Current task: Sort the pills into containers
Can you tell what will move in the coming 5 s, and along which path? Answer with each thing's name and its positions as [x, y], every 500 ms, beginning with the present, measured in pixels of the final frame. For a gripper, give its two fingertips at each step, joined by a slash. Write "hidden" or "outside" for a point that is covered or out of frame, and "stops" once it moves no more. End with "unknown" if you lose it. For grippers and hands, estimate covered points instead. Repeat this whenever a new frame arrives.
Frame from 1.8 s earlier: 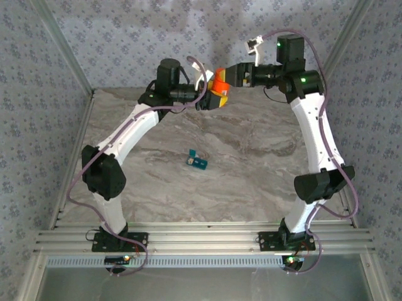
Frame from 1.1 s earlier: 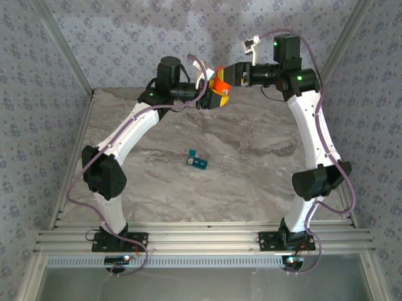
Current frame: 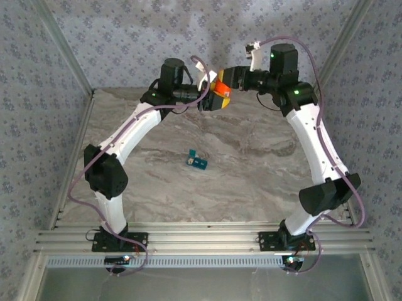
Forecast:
robot's left gripper: [225, 92]/[228, 99] [224, 91]/[228, 97] [224, 88]/[227, 95] [226, 89]/[229, 95] [227, 89]/[229, 96] [227, 89]/[229, 96] [227, 89]/[230, 96] [227, 87]/[232, 94] [227, 85]/[232, 92] [228, 88]/[231, 95] [229, 89]/[231, 96]
robot's right gripper: [220, 75]/[227, 75] [220, 72]/[229, 73] [242, 65]/[252, 66] [231, 64]/[236, 65] [224, 69]/[229, 70] [224, 71]/[228, 71] [224, 72]/[231, 73] [226, 69]/[233, 71] [239, 64]/[250, 68] [242, 64]/[248, 66] [227, 69]/[233, 70]

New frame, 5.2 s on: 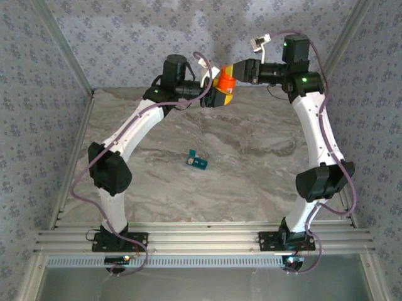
robot's right gripper: [226, 71]/[231, 72] [226, 75]/[231, 75] [227, 74]/[233, 74] [228, 70]/[238, 72] [244, 65]/[252, 67] [233, 65]/[239, 67] [227, 70]/[231, 71] [228, 74]/[232, 74] [229, 72]/[235, 73] [229, 69]/[238, 72] [243, 65]/[252, 70]

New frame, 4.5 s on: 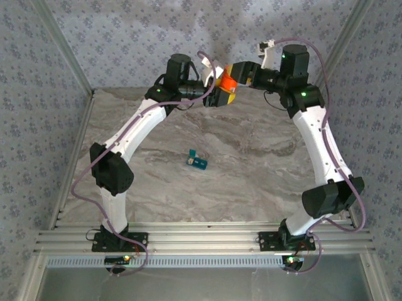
robot's right gripper: [229, 69]/[238, 72] [243, 65]/[252, 70] [249, 60]/[257, 65] [236, 64]/[243, 67] [233, 71]/[240, 72] [229, 72]/[236, 73] [230, 72]/[234, 72] [231, 74]/[237, 75] [230, 71]/[237, 73] [232, 71]/[241, 74] [246, 63]/[254, 65]

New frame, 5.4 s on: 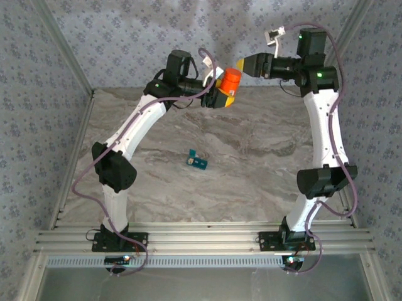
robot's right gripper: [237, 65]/[245, 65] [229, 73]/[236, 73] [228, 75]/[232, 74] [231, 76]/[237, 77] [231, 77]/[237, 79] [238, 65]/[248, 71] [245, 59]/[253, 62] [231, 70]/[239, 71] [229, 73]/[235, 74] [228, 75]/[233, 75] [229, 77]/[236, 77]

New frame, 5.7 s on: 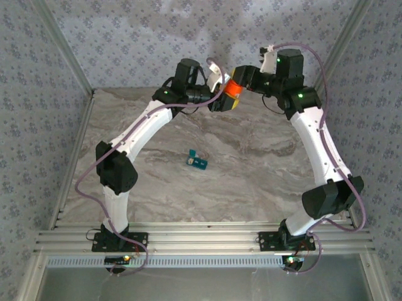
orange pill bottle: [234, 87] [232, 84] [232, 85] [231, 89] [231, 95] [230, 101] [229, 103] [227, 104] [226, 106] stops
robot's left gripper: [232, 93]/[237, 100] [230, 89]/[235, 96] [230, 93]/[233, 101] [230, 94]/[233, 101] [228, 96]/[231, 103] [226, 108]/[230, 116] [225, 105]/[229, 113] [223, 111]/[226, 119] [223, 114]/[226, 122] [222, 115]/[225, 122] [219, 115]/[223, 122]
robot's right gripper: [233, 74]/[240, 77] [245, 61]/[255, 67] [238, 65]/[246, 67] [231, 79]/[239, 79] [230, 82]/[236, 82] [232, 97]/[238, 98] [239, 92]/[250, 97] [238, 91]/[247, 94] [229, 102]/[236, 103] [228, 103]/[233, 103] [226, 103]/[231, 106]

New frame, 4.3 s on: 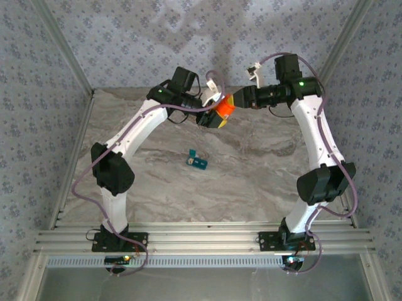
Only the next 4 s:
robot's right gripper: [229, 102]/[234, 103] [227, 103]/[232, 105] [226, 102]/[231, 105] [241, 89]/[247, 95] [231, 91]/[239, 92] [230, 94]/[238, 94] [230, 92]/[237, 93] [229, 95]/[236, 97] [230, 98]/[234, 98]

